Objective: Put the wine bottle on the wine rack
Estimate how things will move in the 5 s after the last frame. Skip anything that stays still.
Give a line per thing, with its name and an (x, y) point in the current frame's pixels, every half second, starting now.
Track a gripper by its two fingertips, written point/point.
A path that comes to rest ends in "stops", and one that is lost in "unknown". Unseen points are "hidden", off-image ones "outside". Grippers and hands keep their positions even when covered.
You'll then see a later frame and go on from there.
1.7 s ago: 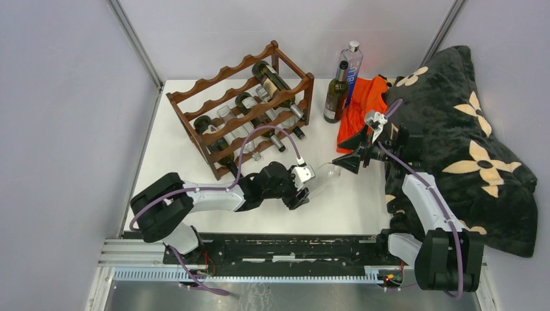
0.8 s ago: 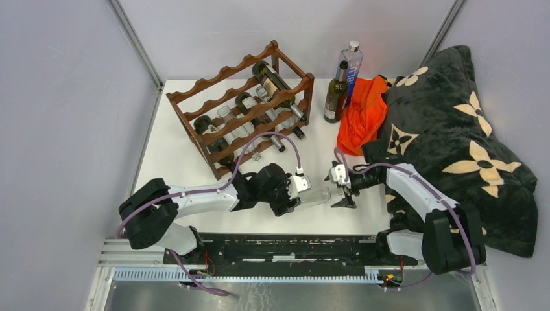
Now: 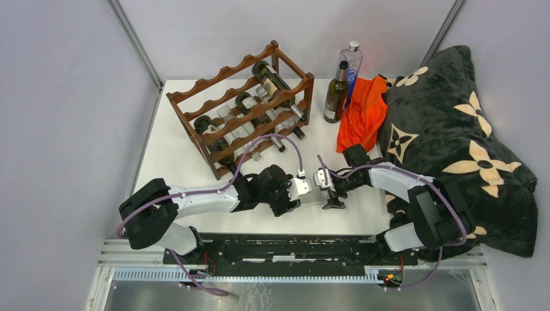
robot's left gripper: (288, 194)/(292, 210) (289, 195)/(293, 210) (285, 178)/(295, 201) (282, 171)/(295, 195) (292, 178)/(302, 202) (292, 170)/(303, 193) (293, 172)/(304, 194) (303, 176)/(312, 199) (305, 187)/(309, 201) (296, 187)/(300, 202) (293, 188)/(297, 203)
robot's right gripper: (323, 208)/(317, 187) (320, 206)/(316, 191) (323, 198)/(321, 183) (326, 194)/(324, 180) (327, 198)/(324, 183) (327, 198)/(324, 183) (326, 198)/(323, 183) (326, 198)/(323, 183) (326, 199)/(323, 184) (326, 202)/(321, 183) (327, 197)/(324, 182)

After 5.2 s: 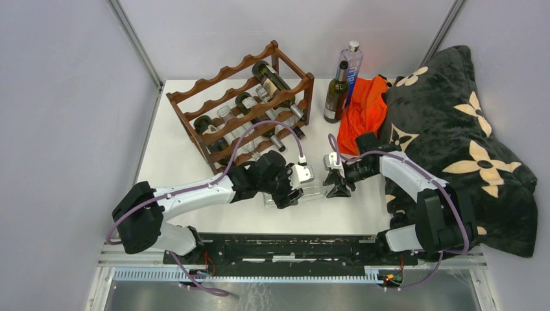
clear glass bottle: (298, 194) (298, 192) (299, 187) (299, 185) (300, 183) (298, 183) (297, 176) (295, 153) (296, 138) (291, 131) (281, 122)
robot's left gripper: (293, 187)/(297, 203) (292, 187)/(296, 202) (288, 175)/(297, 198) (287, 155)/(300, 180) (263, 123)/(284, 145) (255, 113)/(278, 130) (251, 110)/(275, 128) (247, 107)/(272, 124) (243, 106)/(269, 122) stops
robot's right gripper: (326, 196)/(324, 184) (326, 194)/(324, 186) (328, 191)/(326, 184) (330, 189)/(328, 182) (328, 185)/(326, 178) (326, 187)/(325, 180) (325, 183)/(324, 177) (319, 164)/(321, 158) (314, 152)/(317, 147) (308, 149)/(312, 145) (293, 139)/(298, 135)

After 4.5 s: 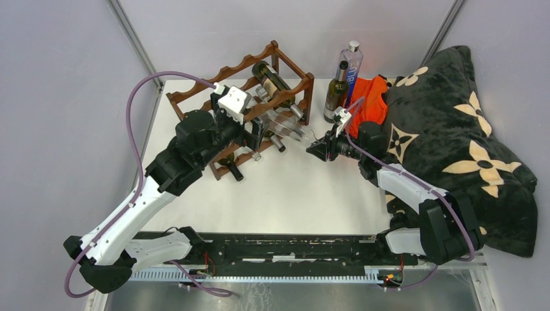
clear glass bottle: (290, 131) (281, 121) (271, 112) (263, 105) (260, 100) (257, 97) stops
robot's left gripper: (242, 108)/(268, 124) (239, 109)/(265, 124) (236, 113)/(262, 128) (234, 114)/(260, 128) (233, 115)/(260, 128) (233, 116)/(260, 130) (233, 117)/(260, 130) (233, 119)/(259, 132) (232, 119)/(259, 132) (236, 119)/(262, 132) (248, 119)/(272, 135)
robot's right gripper: (307, 149)/(311, 144) (291, 137)/(296, 134) (281, 132)/(287, 129) (277, 126)/(283, 123) (273, 121)/(279, 119) (268, 117)/(274, 115) (265, 116)/(271, 114) (264, 117)/(271, 114) (264, 115)/(274, 112) (271, 118)/(282, 112) (294, 141)/(302, 120)

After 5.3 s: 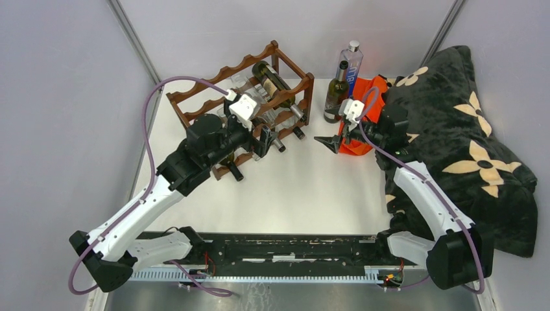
robot's right gripper: (315, 137)/(325, 111) (326, 141)/(337, 118) (326, 142)/(337, 119) (327, 143)/(337, 120) (327, 143)/(338, 120) (327, 144)/(338, 121) (327, 145)/(338, 121) (327, 144)/(339, 121) (328, 144)/(339, 121) (329, 140)/(341, 118) (334, 118)/(348, 95)

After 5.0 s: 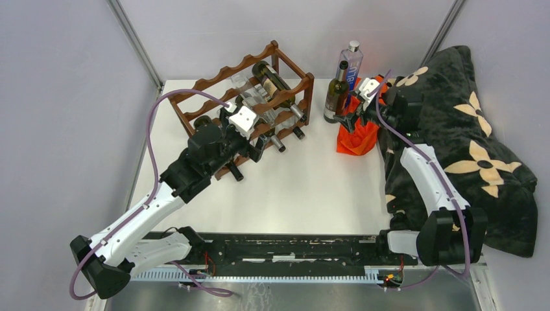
green wine bottle with brown label: (336, 95) (336, 95) (336, 95) (336, 95) (336, 95) (340, 105) (335, 139) (327, 161) (322, 173) (321, 178) (321, 179)
robot's left gripper: (246, 119)/(269, 137) (245, 119)/(268, 136) (244, 119)/(268, 136) (244, 118)/(268, 136) (244, 118)/(268, 136) (244, 118)/(267, 136) (245, 119)/(268, 137) (256, 140)/(275, 157) (277, 171)/(292, 189) (283, 182)/(300, 200) (283, 183)/(300, 199)
robot's right gripper: (334, 115)/(349, 93) (337, 92)/(355, 72) (335, 73)/(356, 60) (333, 76)/(349, 70) (338, 70)/(345, 68) (346, 75)/(353, 72) (347, 111)/(353, 108) (337, 134)/(341, 131) (336, 142)/(339, 139) (336, 147)/(339, 144) (337, 148)/(339, 145)

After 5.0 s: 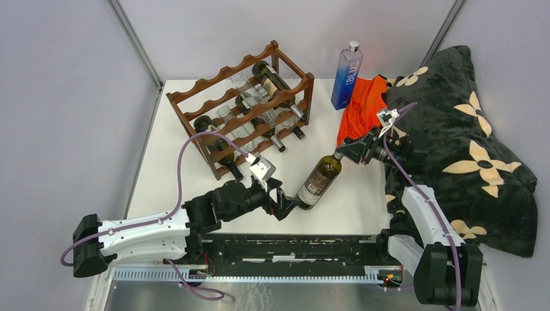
green wine bottle with brown label: (321, 179) (321, 179) (321, 179) (321, 179) (321, 179) (321, 179) (321, 179) (321, 179) (317, 184) (309, 191) (305, 196)
robot's left gripper: (283, 183)/(300, 199) (285, 188)/(302, 205) (288, 189)/(305, 207) (291, 189)/(308, 207) (292, 192)/(308, 209) (297, 187)/(314, 203) (303, 177)/(320, 193) (309, 183)/(322, 198) (305, 185)/(317, 201) (293, 192)/(303, 209) (285, 196)/(294, 214)
robot's right gripper: (337, 148)/(339, 145) (337, 148)/(340, 145) (337, 147)/(340, 145) (337, 148)/(340, 145) (337, 147)/(340, 145) (338, 147)/(340, 145) (337, 148)/(340, 146) (337, 148)/(340, 145) (335, 153)/(342, 147) (338, 158)/(347, 145) (340, 161)/(348, 142)

